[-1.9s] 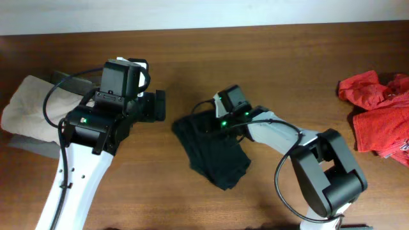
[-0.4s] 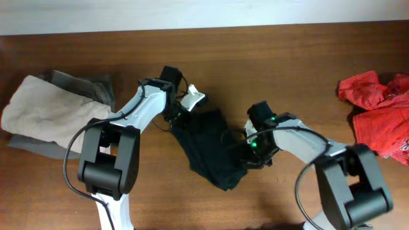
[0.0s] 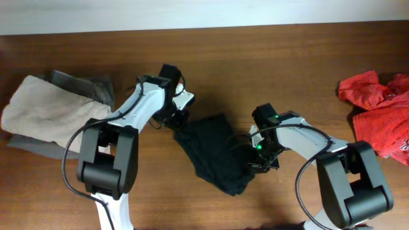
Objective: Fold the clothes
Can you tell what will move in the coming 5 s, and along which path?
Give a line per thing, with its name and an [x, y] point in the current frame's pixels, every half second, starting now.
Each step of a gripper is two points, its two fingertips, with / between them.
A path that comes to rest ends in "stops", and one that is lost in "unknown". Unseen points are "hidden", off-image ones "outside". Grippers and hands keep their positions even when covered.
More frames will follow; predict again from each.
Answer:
dark folded garment: [216, 153] [219, 154] [219, 154] [219, 154] [219, 154] [219, 154] [213, 145] [212, 135] [217, 133] stops
robot's left gripper: [180, 128]/[182, 129] [166, 103]/[172, 105] [106, 100]/[126, 98] [171, 152]/[189, 145] [189, 169]/[205, 154] [198, 161]/[209, 151] [177, 142]/[192, 141] [167, 147]/[187, 145] [177, 151]/[194, 142] [197, 153]/[212, 141] [207, 147]/[215, 140]
robot's right gripper: [246, 173]/[249, 174] [235, 150]/[254, 149] [237, 139]/[261, 135] [240, 141]/[263, 137] [244, 145]/[257, 144] [240, 148]/[240, 148] [225, 160]/[225, 160] [218, 141]/[218, 141] [222, 144]/[233, 141] [225, 141]/[236, 138] [227, 141]/[236, 138]

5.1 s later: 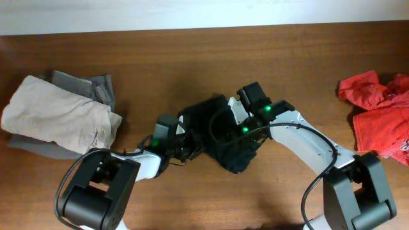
dark folded garment: [220, 133] [220, 133] [220, 133] [220, 133] [221, 133] [221, 134] [201, 115] [120, 68] [84, 90] [62, 105] [62, 108]
robot's left gripper: [207, 146]/[213, 140] [206, 145]/[216, 136] [206, 144]/[217, 135] [206, 144]/[217, 135] [214, 139]/[218, 135] [217, 136]/[218, 136] [200, 109]/[201, 109] [117, 68]/[118, 67] [65, 96]/[66, 95] [65, 104]/[66, 104] [59, 105]/[61, 105]
robot's right gripper: [227, 142]/[236, 139] [238, 132]/[239, 131] [246, 127]/[246, 127] [244, 133]/[244, 133] [242, 135]/[242, 135] [248, 141]/[248, 141] [264, 127]/[264, 127] [265, 130]/[265, 130] stops

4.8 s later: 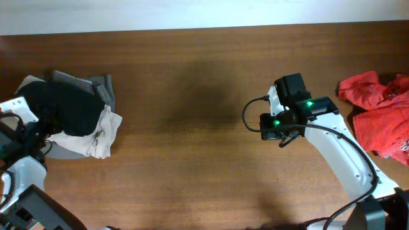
robot's left gripper: [59, 104]/[60, 103] [57, 113]/[75, 107] [58, 115]/[71, 100] [59, 120]/[66, 100] [46, 145]/[49, 118] [25, 122]/[22, 110] [53, 88]/[53, 88] [81, 125]/[81, 125] [64, 117]/[69, 113] [35, 114]/[39, 112] [47, 127]/[49, 126]

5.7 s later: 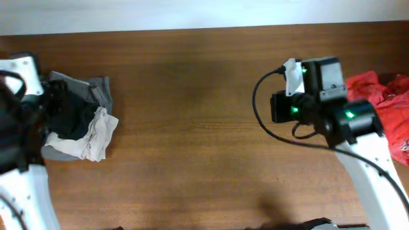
robot's left gripper: [45, 88]/[66, 83] [97, 112]/[103, 111] [110, 107]/[118, 106] [59, 118]/[104, 118] [52, 128]/[101, 127] [62, 145]/[109, 144] [74, 171]/[118, 168] stops
robot's right gripper: [272, 101]/[273, 101] [282, 106]/[284, 106] [287, 106]/[289, 105] [291, 115]/[321, 108] [294, 131]/[335, 119] [289, 140]/[328, 127] [319, 160]/[367, 150] [289, 157]/[324, 150] [273, 159]/[304, 150] stops

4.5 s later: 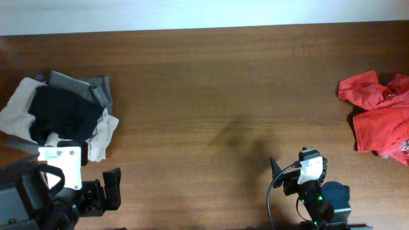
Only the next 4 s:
robot's left gripper: [74, 172]/[118, 169] [74, 172]/[118, 169] [66, 155]/[112, 153] [102, 134]/[141, 145] [123, 147]/[157, 159] stops

